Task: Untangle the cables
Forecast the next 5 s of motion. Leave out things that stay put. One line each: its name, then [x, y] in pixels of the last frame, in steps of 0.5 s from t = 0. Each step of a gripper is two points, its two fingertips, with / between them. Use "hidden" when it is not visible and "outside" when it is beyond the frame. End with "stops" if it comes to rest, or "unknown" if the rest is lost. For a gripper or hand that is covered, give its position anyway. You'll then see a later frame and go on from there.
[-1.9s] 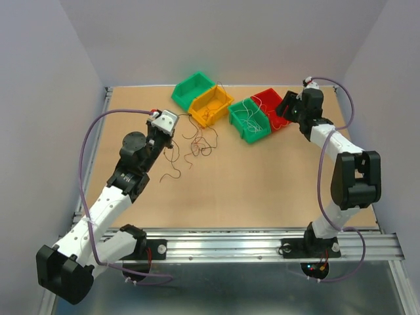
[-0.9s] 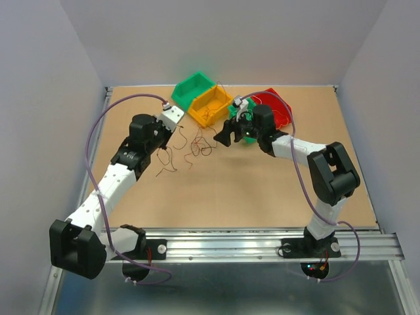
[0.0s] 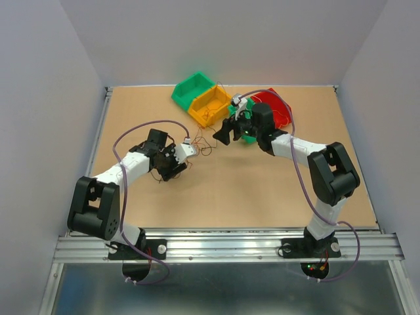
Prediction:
black cable: [169, 169] [169, 167] [169, 165] [169, 165] [169, 165] [169, 164] [173, 152] [174, 131] [170, 92] [175, 86] [182, 88]
robot's left gripper: [169, 164]/[175, 176] [168, 164]/[173, 176] [169, 160]/[174, 173] [160, 154]/[168, 168] [160, 156]/[170, 173] [156, 153]/[169, 168] [166, 165]/[166, 165] [159, 119]/[159, 119] [157, 77]/[157, 77] [171, 55]/[171, 55] [187, 70]/[187, 70]
robot's right gripper: [212, 136]/[222, 126] [213, 137]/[222, 127] [213, 137]/[223, 127] [213, 138]/[223, 128] [213, 138]/[223, 129] [213, 138]/[223, 129] [213, 138]/[223, 129] [215, 134]/[226, 126] [217, 125]/[230, 118] [219, 120]/[233, 113] [222, 120]/[237, 114]

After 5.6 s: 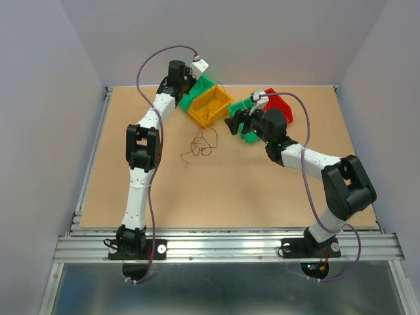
dark brown cable: [205, 143] [205, 143] [205, 143] [205, 143] [205, 143] [205, 143] [205, 143] [205, 144] [204, 146] [209, 145] [216, 146]
red cable: [196, 143] [196, 143] [196, 143] [196, 143] [196, 143] [196, 143] [196, 143] [196, 143] [196, 143] [200, 146] [207, 154]
robot's left gripper: [190, 82]/[190, 82] [195, 100]/[195, 100] [192, 89]/[192, 89] [191, 94]/[191, 94] [186, 96]/[194, 103] [179, 69]/[193, 79] [181, 103]/[194, 114] [183, 120]/[197, 132] [174, 118]/[191, 129] [174, 117]/[191, 129] [183, 123]/[196, 137]
robot's right gripper: [225, 119]/[240, 112] [225, 119]/[239, 112] [224, 119]/[239, 113] [224, 119]/[239, 113] [224, 120]/[238, 113] [224, 120]/[238, 113] [222, 124]/[237, 117] [223, 143]/[234, 140] [211, 142]/[220, 139] [214, 143]/[217, 142] [221, 136]/[221, 136]

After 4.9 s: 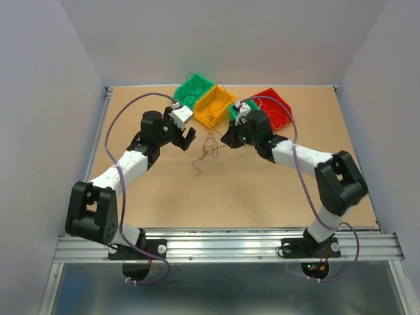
dark brown cable: [214, 144] [226, 159] [226, 161] [219, 163] [212, 162] [209, 145] [182, 83] [162, 53] [180, 68] [194, 91] [193, 97]
red cable: [205, 150] [222, 179] [228, 176] [215, 174] [214, 173] [211, 170] [214, 185] [217, 194] stops
robot's left gripper: [182, 122]/[196, 136] [194, 130]/[203, 151] [207, 143]/[211, 163] [215, 150]/[217, 163] [218, 156]/[218, 156] [215, 143]/[215, 143] [193, 82]/[193, 82] [112, 4]/[112, 4] [179, 51]/[179, 51] [187, 74]/[187, 74] [183, 90]/[183, 90]
robot's right gripper: [220, 140]/[220, 140] [228, 141]/[228, 141] [225, 143]/[225, 143] [218, 148]/[218, 148] [212, 157]/[217, 146] [205, 165]/[208, 153] [204, 166]/[204, 161] [203, 170]/[203, 158] [204, 159]/[207, 146] [211, 150]/[216, 139] [212, 149]/[218, 138]

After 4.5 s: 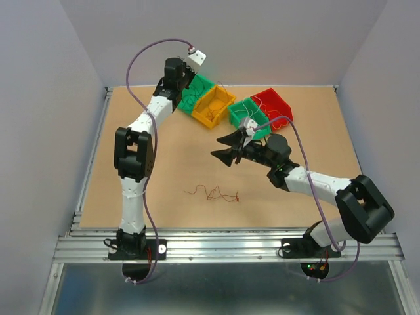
dark brown cable: [194, 90] [194, 99] [182, 73] [182, 67] [189, 87] [191, 96] [189, 99] [186, 102] stops
robot's left gripper: [187, 72]/[187, 72] [184, 91]/[184, 91] [172, 59]/[172, 59] [175, 49]/[175, 49] [186, 76]/[186, 76] [197, 89]/[197, 89] [192, 97]/[197, 100] [186, 82]/[195, 91] [174, 86]/[185, 94] [158, 101]/[168, 109] [163, 107]/[171, 115]

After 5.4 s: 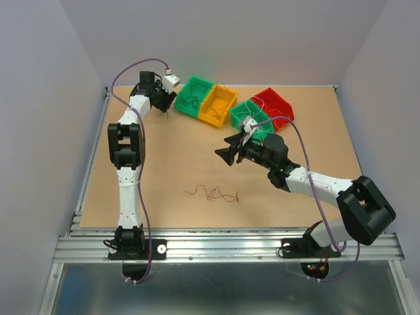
dark brown cable: [183, 104] [182, 103] [181, 103] [188, 100] [193, 100] stops
robot's left gripper: [161, 100]/[170, 108] [167, 108]/[170, 110] [168, 110]/[168, 110] [176, 101]/[176, 101] [185, 94]/[185, 94] [193, 92]/[193, 92] [191, 94]/[195, 98] [186, 85]/[196, 95] [174, 96]/[189, 106] [166, 106]/[186, 118] [161, 105]/[181, 115]
robot's right gripper: [214, 151]/[222, 140] [214, 151]/[222, 141] [214, 151]/[222, 141] [214, 151]/[222, 141] [214, 151]/[222, 141] [214, 152]/[222, 141] [214, 152]/[222, 141] [213, 151]/[224, 138] [215, 181]/[225, 165] [210, 204]/[216, 185] [211, 194]/[213, 190]

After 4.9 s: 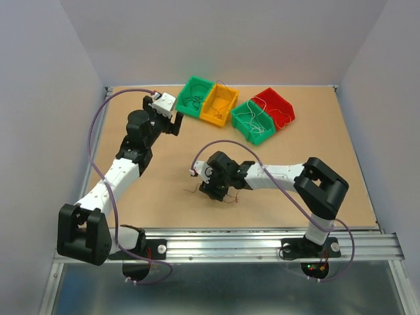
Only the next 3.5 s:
red cable: [215, 194] [208, 178] [212, 144] [219, 105] [218, 104] [221, 102] [223, 100] [224, 98]
robot's left gripper: [162, 105]/[181, 115] [157, 105]/[177, 114] [149, 103]/[170, 110] [147, 102]/[168, 109] [147, 102]/[168, 109] [148, 102]/[169, 109] [144, 102]/[167, 110] [125, 134]/[150, 135]
robot's right gripper: [211, 198]/[213, 188] [207, 176]/[207, 176] [209, 107]/[209, 107] [224, 89]/[224, 89] [222, 89]/[225, 88] [217, 92]/[235, 89] [241, 102]/[263, 98] [264, 133]/[286, 130]

